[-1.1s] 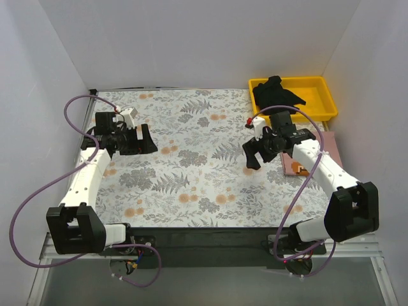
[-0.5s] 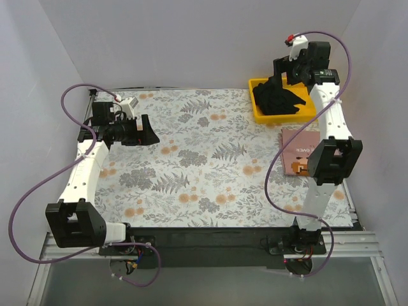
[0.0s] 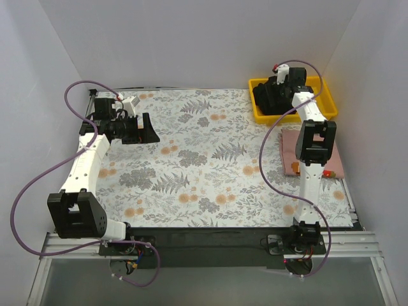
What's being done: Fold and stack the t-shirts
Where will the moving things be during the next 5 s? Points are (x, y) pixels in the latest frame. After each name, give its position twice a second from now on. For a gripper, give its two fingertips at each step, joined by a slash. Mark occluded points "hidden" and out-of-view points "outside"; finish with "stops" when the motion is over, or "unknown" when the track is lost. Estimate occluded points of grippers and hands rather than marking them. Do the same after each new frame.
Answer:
black t-shirt: (273, 98) (272, 99) (277, 85) (263, 76) (204, 107) (190, 147) (199, 165) (202, 170) (201, 172) (199, 173) (198, 173)
robot's left gripper: (144, 141)/(159, 140) (143, 141)/(158, 141) (142, 139)/(157, 139) (134, 130)/(152, 130) (129, 128)/(148, 127) (128, 131)/(147, 130) (136, 162)/(152, 166) (146, 192)/(155, 196) (142, 187)/(142, 187) (130, 157)/(135, 158) (122, 163)/(130, 164)
robot's right gripper: (269, 100)/(286, 94) (272, 102)/(273, 102) (281, 71)/(281, 70) (260, 9)/(261, 9) outside (220, 68)/(220, 67) (247, 157)/(260, 137) (239, 174)/(245, 159) (236, 190)/(237, 182) (231, 179)/(232, 171) (259, 181)/(263, 175)

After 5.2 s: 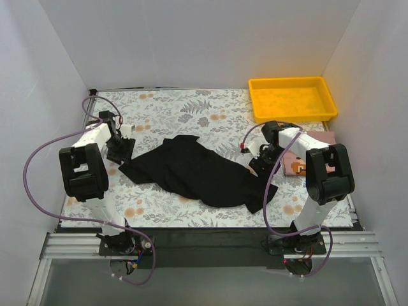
black t-shirt: (198, 173) (198, 173) (198, 173) (198, 173) (196, 151) (194, 121) (192, 92) (192, 98) (193, 110) (198, 127) (197, 137)
robot's left gripper: (122, 165)/(130, 166) (122, 170)/(130, 171) (125, 167)/(125, 167) (126, 165)/(126, 165) (127, 163)/(127, 163) (113, 110)/(113, 110) (70, 59)/(70, 59) (76, 50)/(76, 50) (82, 40)/(82, 40) (117, 147)/(117, 147) (122, 184)/(122, 184)
robot's right gripper: (263, 185)/(267, 179) (268, 184)/(271, 181) (270, 177)/(270, 177) (267, 184)/(272, 177) (272, 187)/(272, 187) (282, 98)/(282, 98) (325, 51)/(325, 51) (315, 49)/(315, 49) (309, 35)/(309, 35) (286, 152)/(286, 152) (282, 186)/(282, 186)

